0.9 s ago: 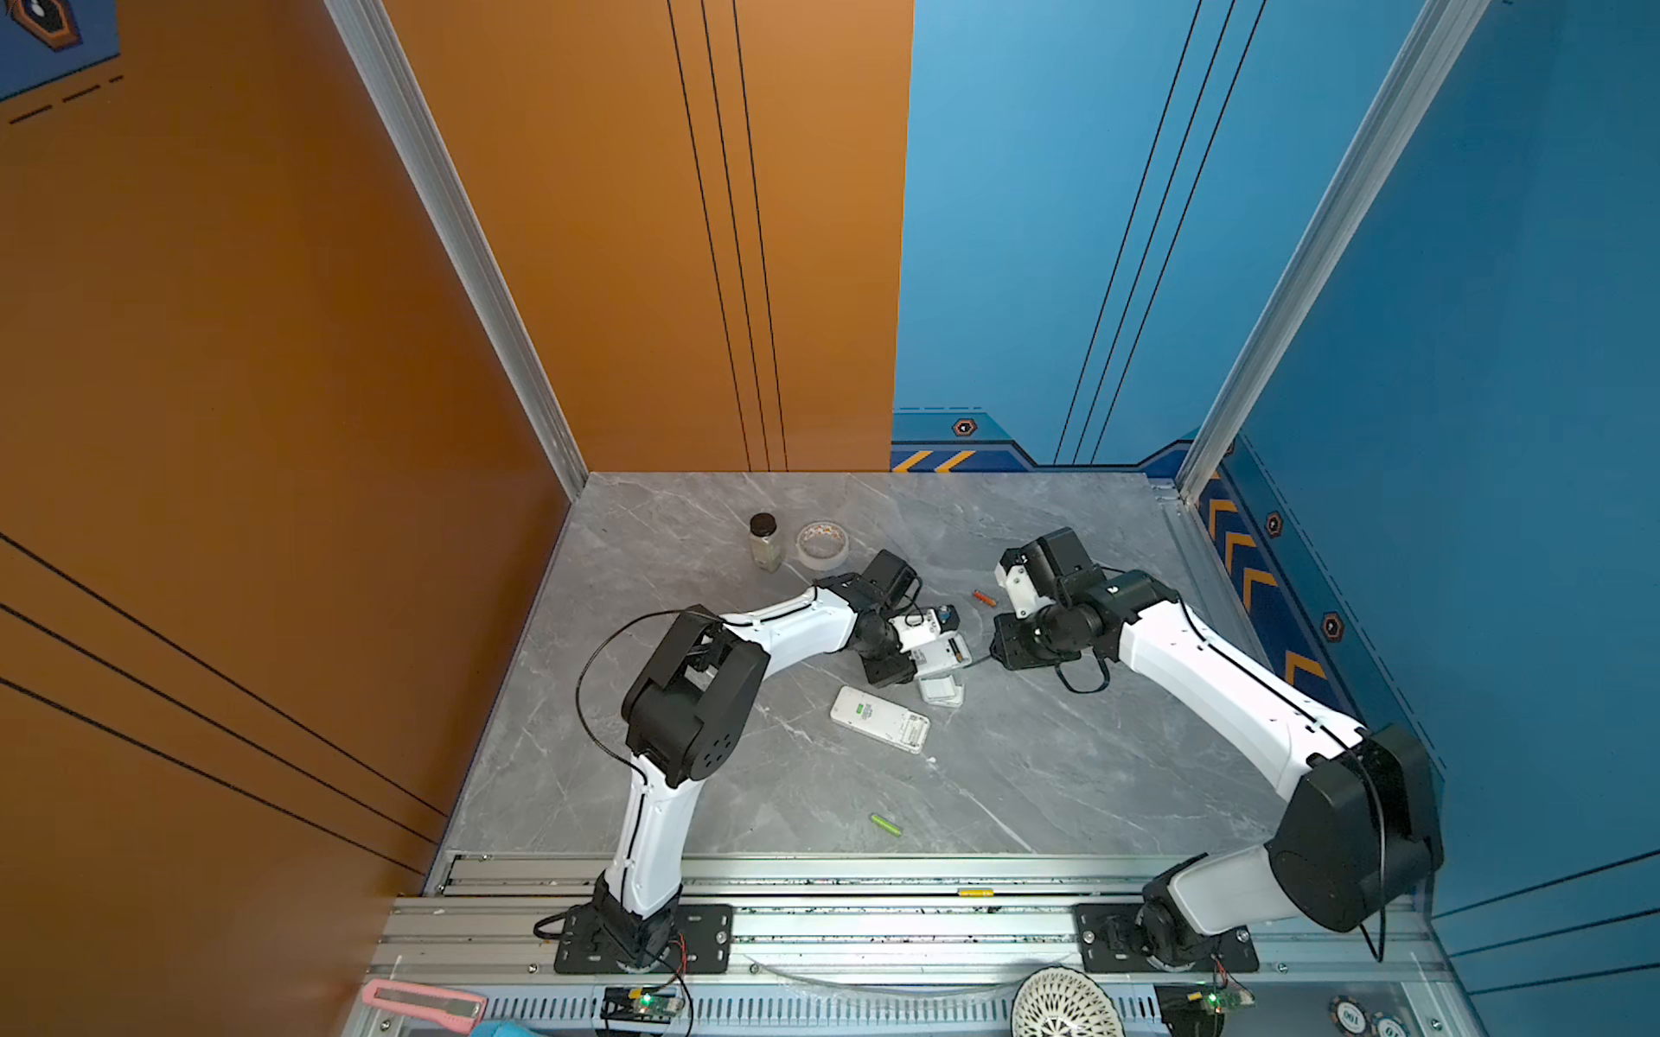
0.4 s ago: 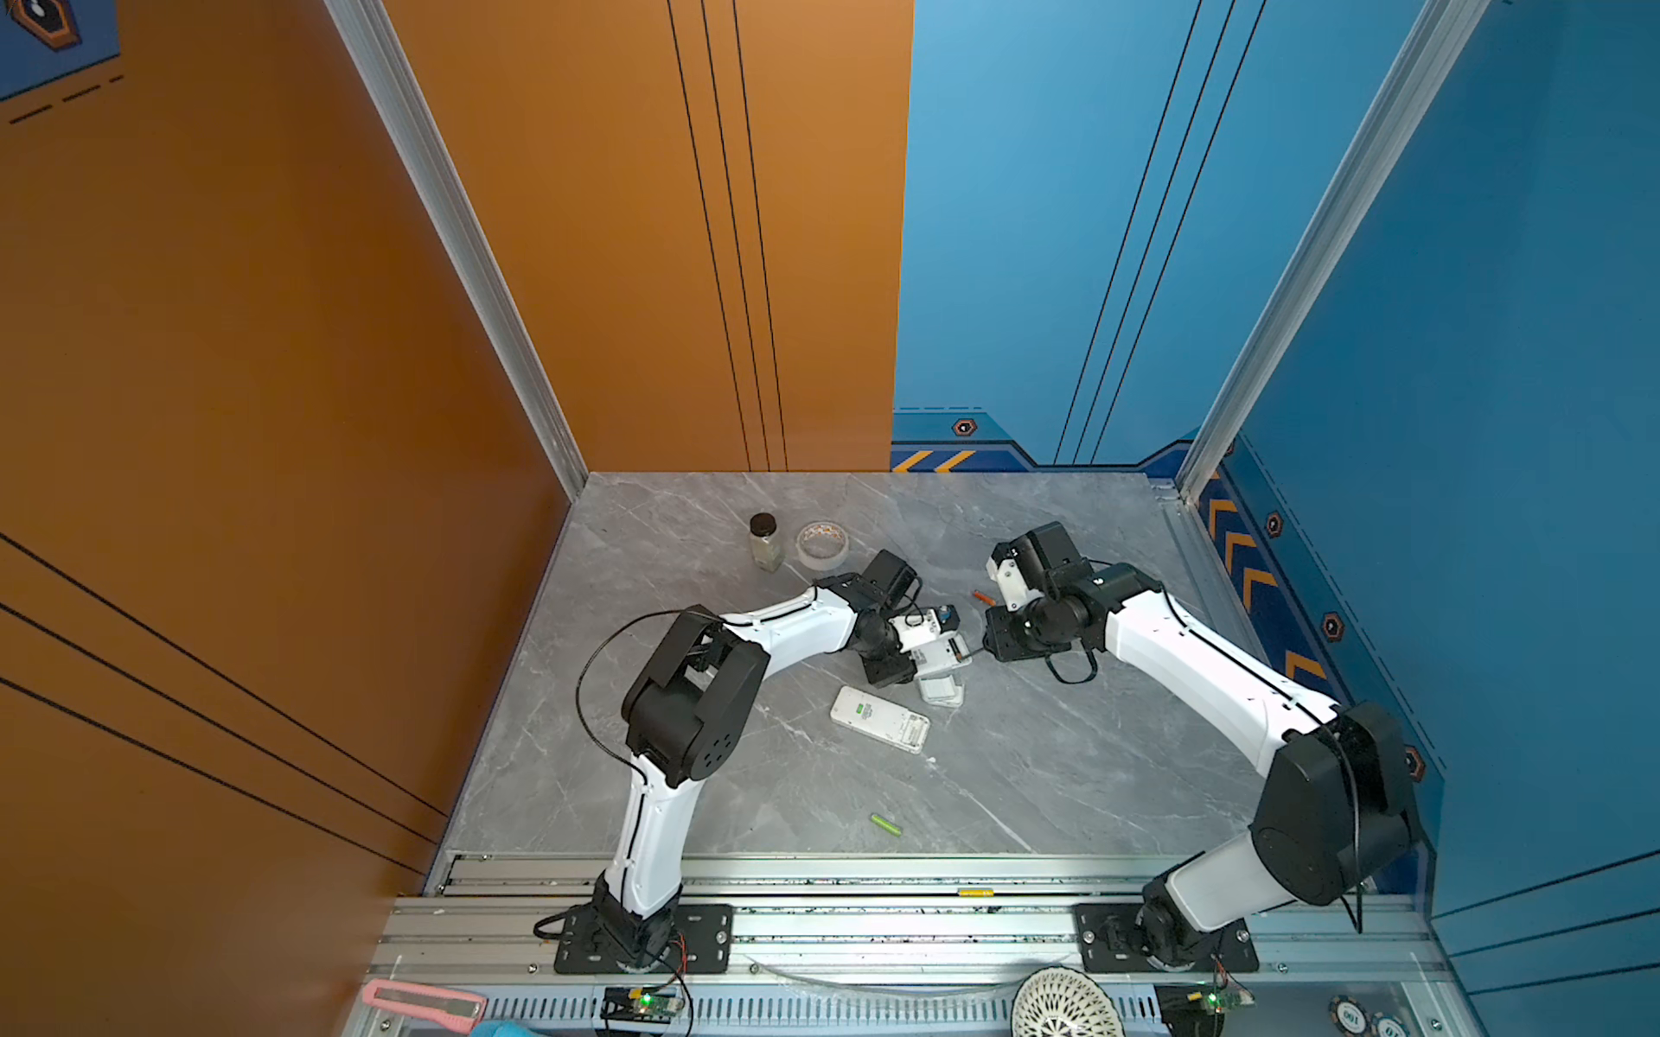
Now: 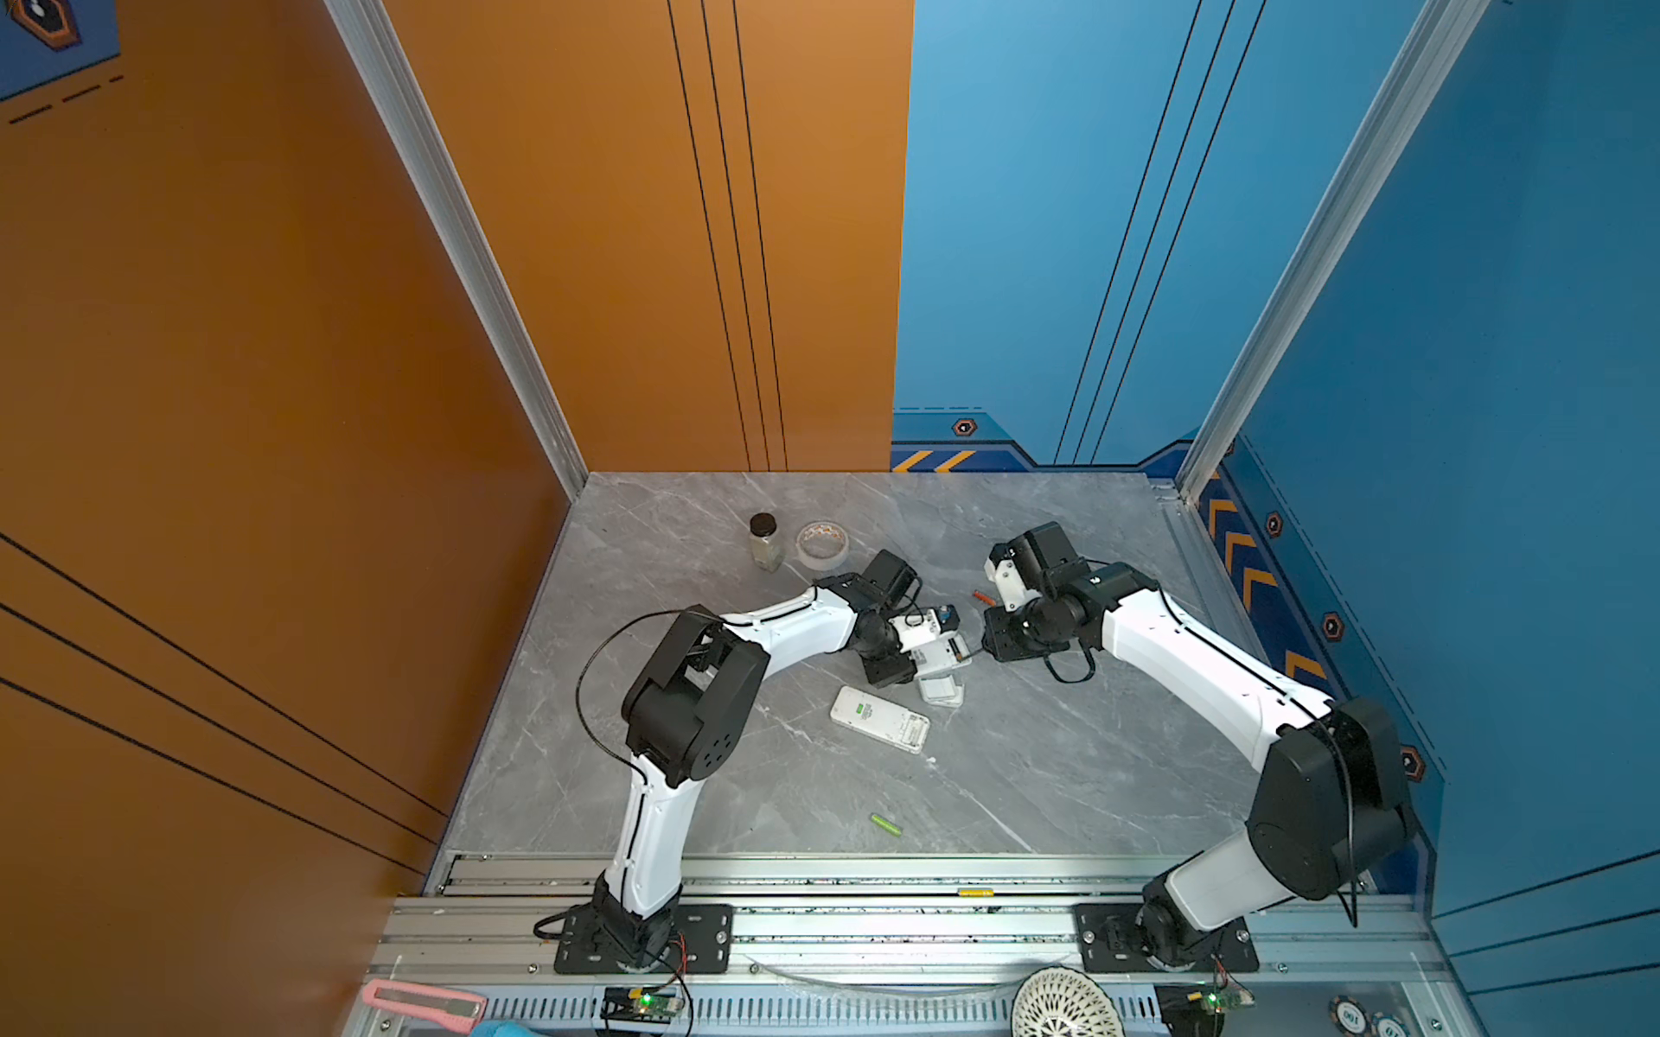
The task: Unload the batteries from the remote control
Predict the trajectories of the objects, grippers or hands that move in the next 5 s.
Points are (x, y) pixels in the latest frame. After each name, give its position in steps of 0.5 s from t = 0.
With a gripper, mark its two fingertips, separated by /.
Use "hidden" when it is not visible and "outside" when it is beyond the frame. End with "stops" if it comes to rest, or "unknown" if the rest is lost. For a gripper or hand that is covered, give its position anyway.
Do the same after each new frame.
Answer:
white remote control: (931, 658) (931, 658) (926, 655) (908, 641) (903, 635) (903, 635) (903, 635) (905, 638) (927, 657) stops
black and yellow screwdriver: (999, 643) (995, 646) (987, 655) (968, 662) (962, 656) (964, 656) (965, 656) (967, 652) (980, 627) (1054, 620) (1062, 643)
robot's left gripper: (899, 651)/(909, 681) (899, 651)/(909, 681) (899, 652)/(909, 681) (887, 636)/(899, 663) (883, 631)/(896, 658) (882, 631)/(895, 658) (882, 631)/(894, 658) (882, 631)/(895, 658) (900, 653)/(911, 681) (891, 645)/(911, 692) (859, 591)/(897, 633)
robot's right gripper: (984, 646)/(999, 643) (986, 645)/(1001, 643) (980, 662)/(995, 658) (966, 670)/(981, 667) (962, 662)/(976, 660) (963, 660)/(977, 657) (964, 658)/(979, 656) (966, 656)/(980, 654) (970, 624)/(985, 623) (1049, 616)/(1065, 619) (1060, 643)/(1076, 647)

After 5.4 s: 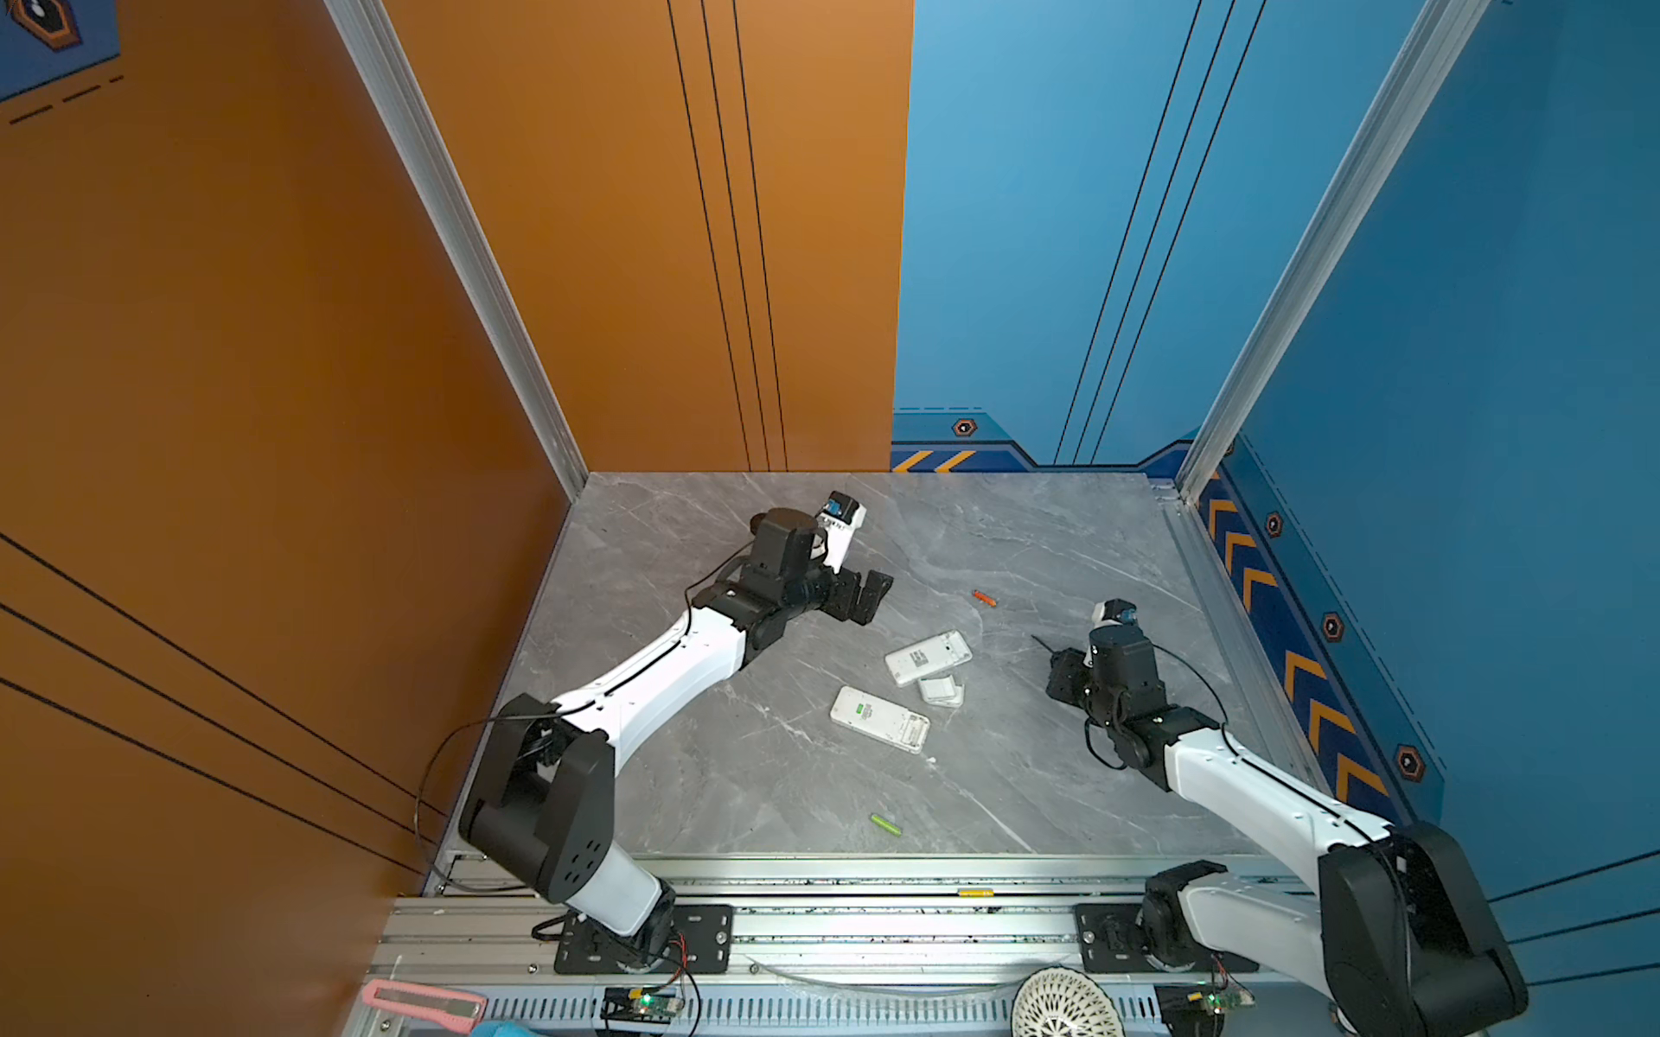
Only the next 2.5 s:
robot's left gripper: (835, 555)/(889, 580) (764, 576)/(825, 582) (635, 621)/(694, 601) (636, 590)/(696, 580) (637, 646)/(697, 639) (659, 623)/(719, 623)
robot's right gripper: (1054, 659)/(1068, 664) (1054, 648)/(1110, 674) (1114, 597)/(1171, 628) (1067, 579)/(1130, 591) (1097, 638)/(1167, 654) (1094, 625)/(1160, 638)

